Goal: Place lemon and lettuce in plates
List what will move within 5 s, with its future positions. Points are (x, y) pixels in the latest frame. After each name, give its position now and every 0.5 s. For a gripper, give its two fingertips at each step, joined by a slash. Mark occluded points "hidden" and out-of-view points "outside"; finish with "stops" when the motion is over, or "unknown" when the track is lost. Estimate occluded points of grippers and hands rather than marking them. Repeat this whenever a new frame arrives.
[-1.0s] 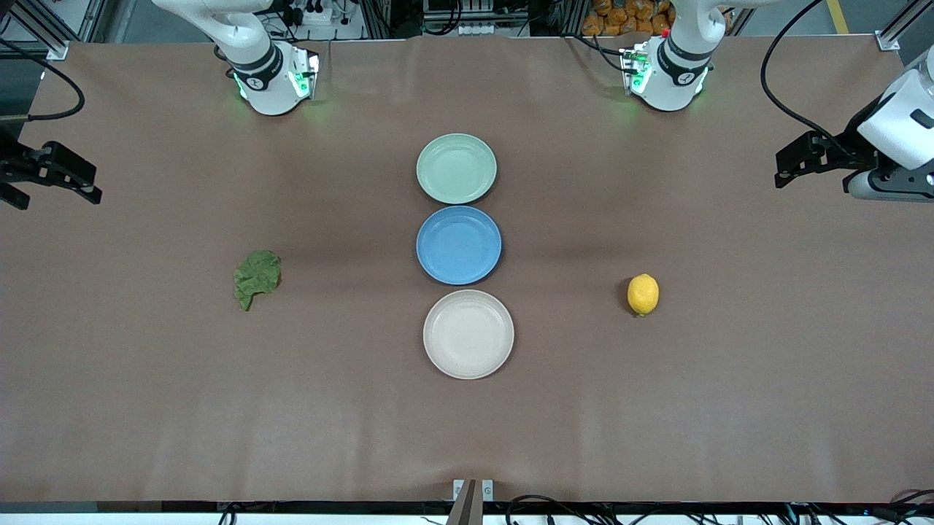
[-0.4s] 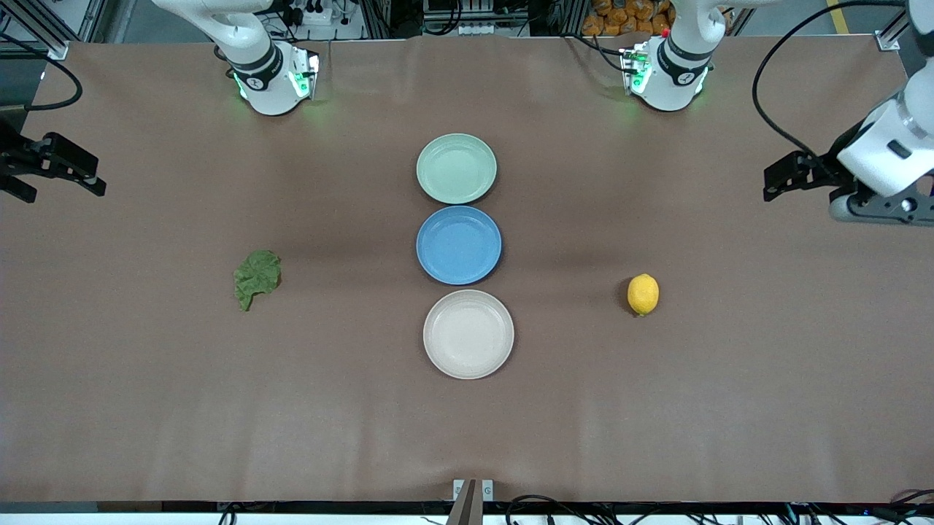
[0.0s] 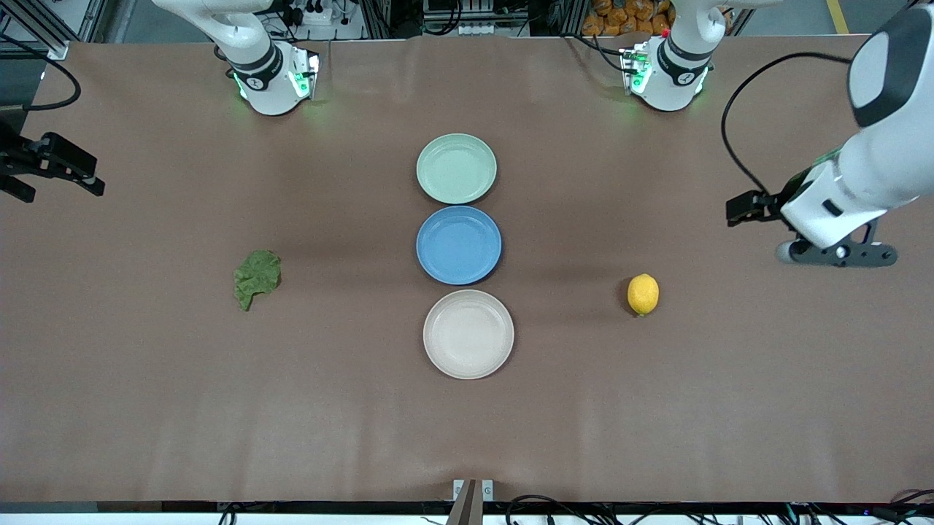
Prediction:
yellow lemon: (642, 295) (642, 295) (642, 295) (642, 295) (635, 304) (625, 316) (616, 329) (572, 330) (513, 326) (489, 323) (488, 326)
green lettuce leaf: (257, 277) (257, 277) (257, 277) (257, 277) (257, 277) (257, 277) (257, 277) (256, 269) (256, 257) (320, 233) (407, 191)
robot's left gripper: (730, 224)/(785, 227) (682, 273)/(730, 275) (633, 293)/(675, 295) (627, 283)/(666, 288) (622, 284)/(659, 290) (624, 291)/(651, 295) (608, 315)/(636, 315) (534, 329)/(561, 323) (487, 333)/(512, 326) (464, 316)/(496, 310) (492, 333)/(531, 326)
robot's right gripper: (35, 196)/(100, 190) (45, 193)/(108, 187) (90, 216)/(145, 210) (140, 249)/(188, 245) (189, 270)/(230, 267) (216, 283)/(252, 280) (238, 288)/(259, 287) (248, 289)/(250, 289) (231, 267)/(233, 267) (310, 242)/(311, 242) (399, 195)/(400, 195)

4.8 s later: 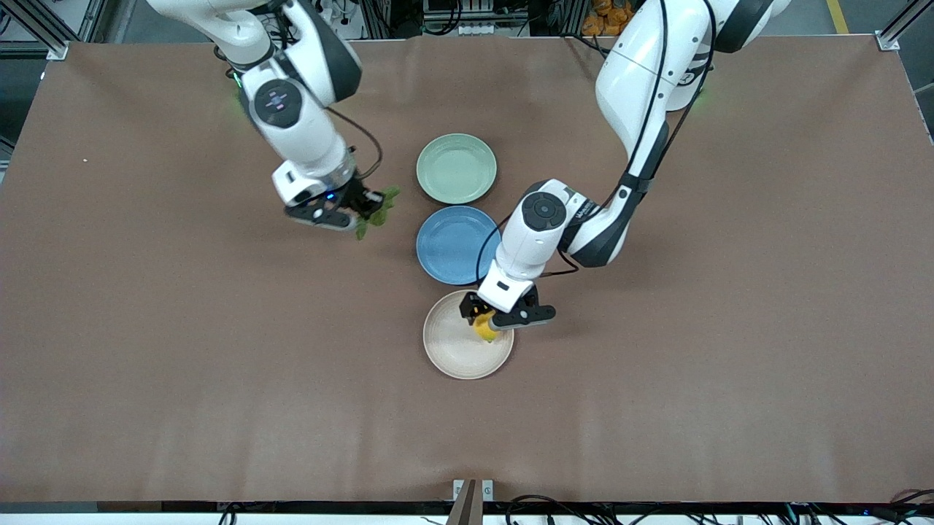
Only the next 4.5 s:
green lettuce leaf: (375, 210) (445, 168) (457, 168) (463, 171) stops
robot's left gripper: (468, 322)/(505, 316) (554, 344)/(594, 336) (636, 341)/(679, 333) (652, 298)/(695, 295) (676, 256)/(720, 254) (704, 243)/(753, 239) (739, 214)/(793, 210) (754, 187)/(813, 187) stops
robot's right gripper: (362, 217)/(364, 217) (435, 174)/(436, 174) (446, 171)/(448, 172) (450, 173)/(460, 175) (438, 172)/(471, 181) (374, 166)/(416, 174) (274, 158)/(325, 163) (117, 168)/(174, 167) (51, 175)/(110, 173) (57, 187)/(117, 185)

